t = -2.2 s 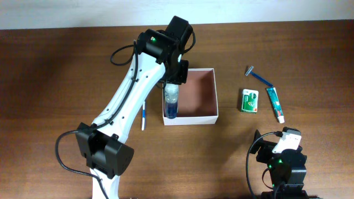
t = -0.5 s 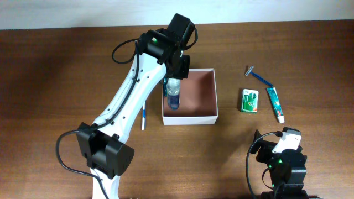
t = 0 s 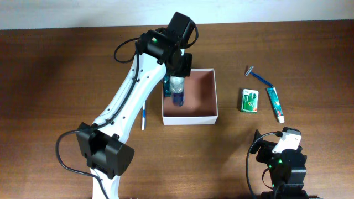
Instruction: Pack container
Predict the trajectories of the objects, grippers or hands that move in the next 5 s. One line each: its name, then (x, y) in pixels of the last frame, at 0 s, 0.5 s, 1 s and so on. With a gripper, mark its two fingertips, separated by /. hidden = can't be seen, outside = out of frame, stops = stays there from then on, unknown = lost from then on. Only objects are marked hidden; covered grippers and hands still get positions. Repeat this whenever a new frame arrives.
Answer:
clear bottle with dark blue liquid: (177, 83) (188, 78) (187, 77) (186, 76) (184, 79) (186, 82) stops
robot's left gripper: (175, 70)/(183, 71) (187, 66)/(194, 67) (185, 61)/(192, 62) (185, 61)/(191, 62) (183, 64)/(189, 65) (181, 62)/(191, 64) (181, 55)/(193, 58) (146, 32)/(178, 38) (86, 34)/(120, 31) (70, 62)/(100, 53) (72, 68)/(101, 59)
robot's right gripper: (257, 132)/(284, 137) (257, 132)/(284, 137) (257, 132)/(284, 137) (257, 132)/(284, 137) (257, 132)/(284, 137) (257, 132)/(284, 137) (257, 132)/(284, 137) (257, 132)/(284, 137) (257, 132)/(284, 137) (252, 131)/(279, 135) (240, 128)/(265, 124)

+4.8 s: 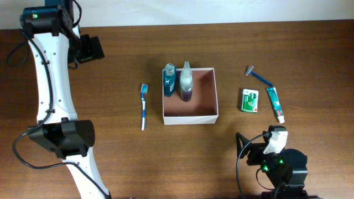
green soap box: (249, 101) (249, 101) (249, 101) (249, 101) (249, 101) (249, 101) (249, 101) (249, 101) (250, 101) (253, 99) (255, 85)
robot's left gripper: (71, 68)/(100, 59) (75, 75)/(103, 66) stops
robot's right gripper: (238, 134)/(261, 133) (250, 116)/(279, 115) (243, 102)/(270, 103) (239, 94)/(263, 95) (239, 97)/(263, 100) (239, 100)/(262, 103) (239, 97)/(262, 100) (239, 99)/(262, 102) (241, 102)/(260, 104) (245, 103)/(257, 104) (250, 90)/(261, 92)

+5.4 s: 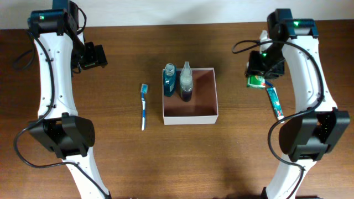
green soap box: (257, 76) (220, 79) (209, 77) (208, 81) (207, 84) (206, 84) (205, 85) (199, 89) (197, 90) stops
robot's right gripper: (247, 76)/(258, 77) (210, 80)/(221, 80) (201, 77)/(212, 76) (201, 81)/(211, 81) (199, 85)/(211, 84) (198, 85)/(209, 84) (197, 86)/(208, 86) (196, 87)/(209, 86) (195, 77)/(208, 77) (206, 59)/(222, 60) (263, 58)/(289, 66)

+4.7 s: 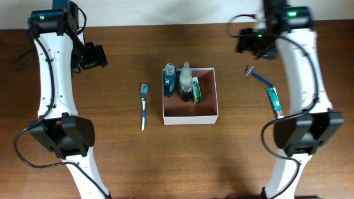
robot's right gripper: (239, 50)/(260, 55) (275, 65)/(300, 76) (279, 79)/(305, 91) (280, 82)/(306, 90) (276, 88)/(302, 92) (272, 93)/(297, 92) (268, 96)/(292, 94) (267, 95)/(290, 92) (263, 96)/(286, 94) (261, 106)/(283, 104) (265, 107)/(288, 105)

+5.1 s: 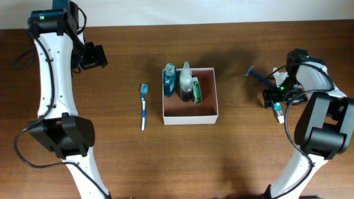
robot's right gripper: (266, 108)/(290, 105) (267, 107)/(290, 104) (266, 108)/(289, 104) (266, 108)/(288, 104) (272, 106)/(283, 105) (273, 105)/(281, 104) (275, 105)/(280, 104) (281, 89)/(283, 89) (275, 92)/(283, 91) (275, 97)/(283, 96) (272, 98)/(280, 98)

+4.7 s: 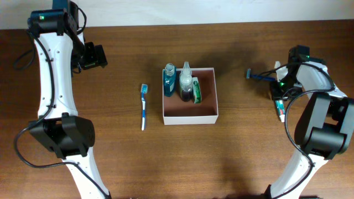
teal toothpaste tube: (278, 103) (278, 103) (278, 103) (278, 103) (278, 102) (279, 99) (280, 92) (269, 76) (230, 78) (204, 92) (204, 96)
robot's right gripper: (273, 99)/(281, 98) (271, 99)/(280, 99) (271, 101)/(280, 101) (271, 105)/(280, 105) (275, 104)/(277, 104) (276, 103)/(277, 104) (279, 92)/(281, 92) (266, 75)/(267, 75) (228, 76)/(229, 76) (207, 81)/(210, 81) (202, 80)/(208, 80)

